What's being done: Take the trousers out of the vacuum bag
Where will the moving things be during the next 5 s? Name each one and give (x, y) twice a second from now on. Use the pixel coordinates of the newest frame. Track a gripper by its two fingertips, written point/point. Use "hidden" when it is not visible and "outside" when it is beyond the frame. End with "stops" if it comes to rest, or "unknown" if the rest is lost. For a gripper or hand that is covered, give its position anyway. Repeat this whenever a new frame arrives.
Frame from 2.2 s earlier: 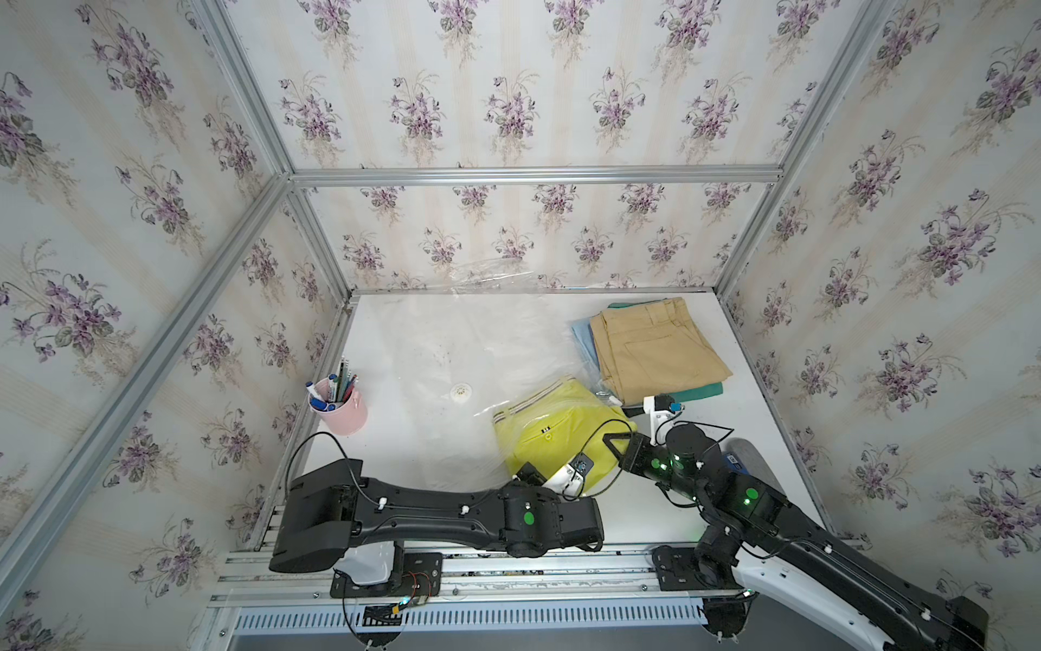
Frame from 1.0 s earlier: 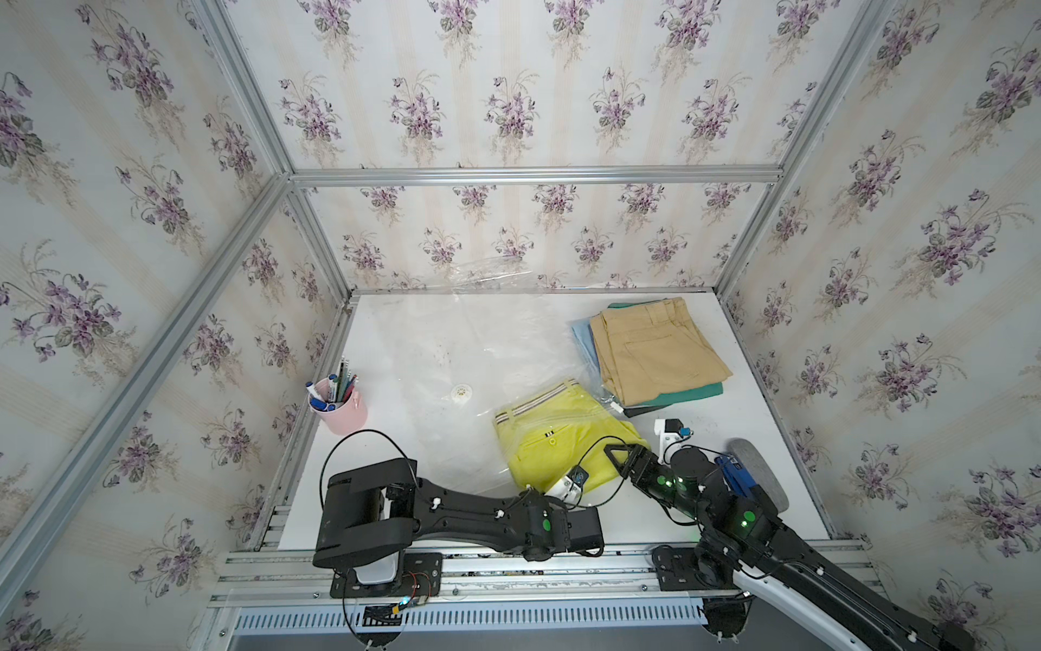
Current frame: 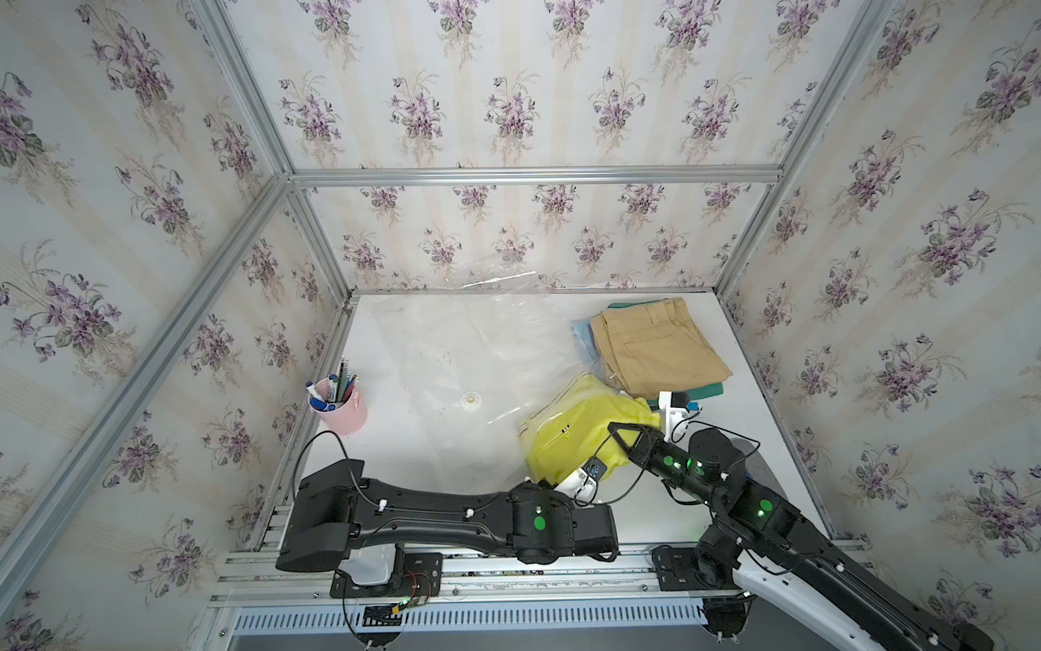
yellow trousers: (586, 431) (605, 423) (619, 418) (619, 432) (625, 470) (626, 476) (627, 477) (628, 474) (630, 467) (630, 455) (629, 439)
clear plastic vacuum bag: (504, 387) (504, 385) (504, 383) (501, 389) (499, 394) (497, 396) (491, 390) (484, 382) (479, 386) stops
robot's left gripper: (559, 493)/(564, 499) (557, 481)/(563, 488) (566, 480)/(570, 490) (575, 498)/(580, 510) (532, 469)/(564, 518) (483, 447)/(526, 460) (487, 442)/(513, 443) (467, 422)/(488, 419) (483, 403)/(522, 406) (548, 441)/(582, 480) (584, 482)/(617, 532)
robot's right gripper: (610, 427)/(611, 428) (618, 414)/(619, 415) (625, 406)/(625, 406) (624, 424)/(626, 424) (638, 449)/(640, 449) (638, 456)/(640, 456) (640, 457)/(642, 456) (645, 455)/(647, 454) (644, 447)/(646, 446) (637, 434)/(640, 434) (632, 428)/(634, 428)

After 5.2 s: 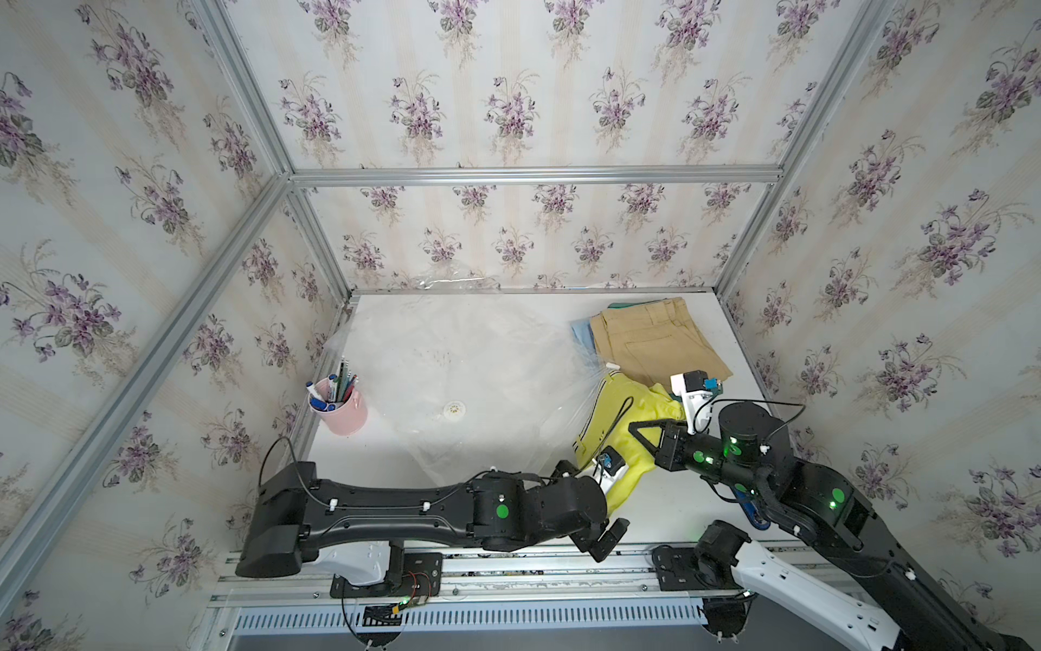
yellow trousers: (628, 433) (624, 419) (607, 378) (620, 323) (643, 280) (658, 265) (660, 284) (655, 310) (651, 332) (655, 339) (661, 342)
robot's left gripper: (588, 481)/(626, 525) (599, 485)/(604, 490) (578, 447)/(584, 453) (575, 369)/(580, 375) (596, 298)/(601, 303) (608, 270)/(612, 274) (623, 303)/(628, 308) (638, 328)/(645, 336) (622, 361)/(644, 388) (609, 371)/(642, 403) (584, 350)/(623, 359)
robot's right gripper: (632, 426)/(634, 426) (629, 420)/(631, 420) (605, 374)/(607, 374) (621, 310)/(624, 310) (646, 258)/(648, 259) (658, 238)/(659, 239) (672, 282)/(673, 284) (688, 306)/(689, 307) (687, 352)/(688, 354) (689, 357)/(697, 368) (709, 346)/(730, 366)

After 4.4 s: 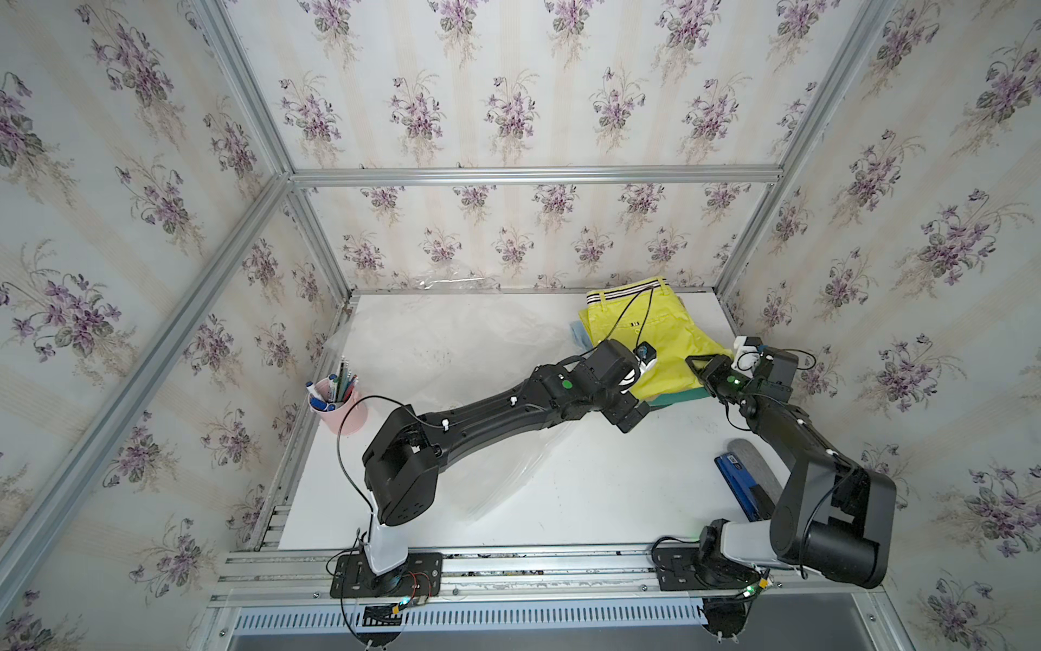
robot's left gripper: (612, 375)/(644, 409) (585, 352)/(623, 364) (597, 327)/(631, 329) (595, 330)/(626, 333) (596, 331)/(623, 335) (591, 325)/(628, 330) (593, 301)/(632, 308) (540, 352)/(577, 370) (503, 390)/(541, 408) (498, 399)/(536, 415) (493, 385)/(534, 400)
robot's right gripper: (688, 358)/(693, 366) (708, 348)/(727, 367) (698, 345)/(718, 364) (695, 336)/(706, 349) (711, 327)/(726, 344) (733, 315)/(753, 332) (690, 307)/(709, 315) (637, 304)/(662, 307) (626, 303)/(655, 305) (626, 294)/(658, 296) (644, 290)/(685, 292)

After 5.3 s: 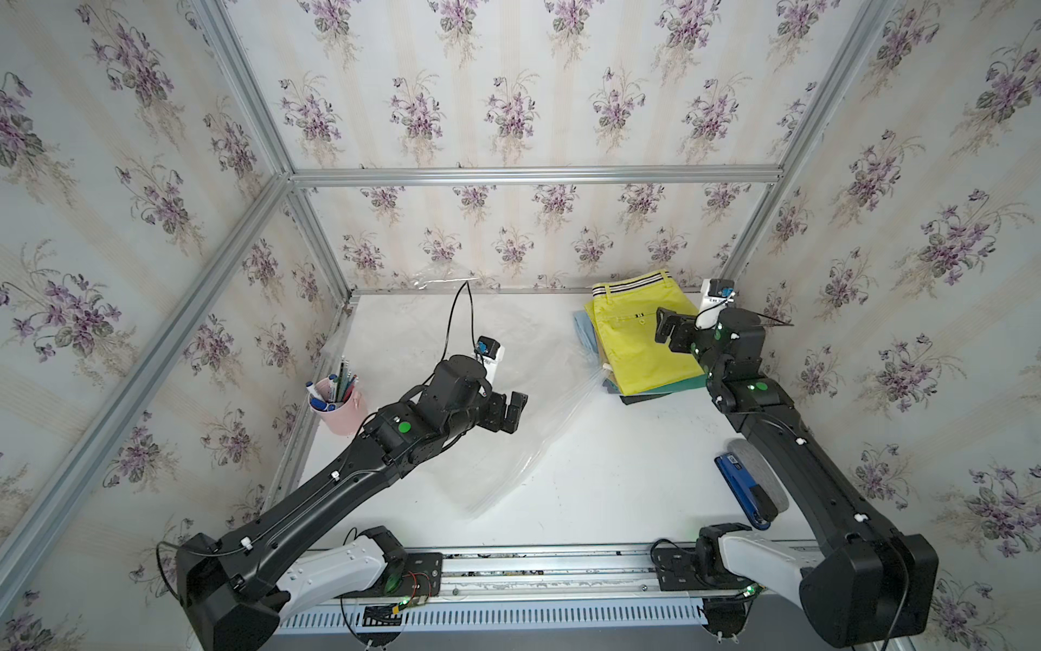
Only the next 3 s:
robot's left gripper: (484, 384)/(526, 399) (451, 391)/(495, 402) (410, 391)/(455, 394) (380, 396)/(423, 389) (386, 392)/(427, 387) (397, 384)/(436, 384) (404, 374)/(442, 376)
robot's right gripper: (660, 310)/(703, 315) (668, 360)/(712, 367) (662, 383)/(701, 387) (665, 379)/(702, 382) (663, 368)/(702, 372) stops

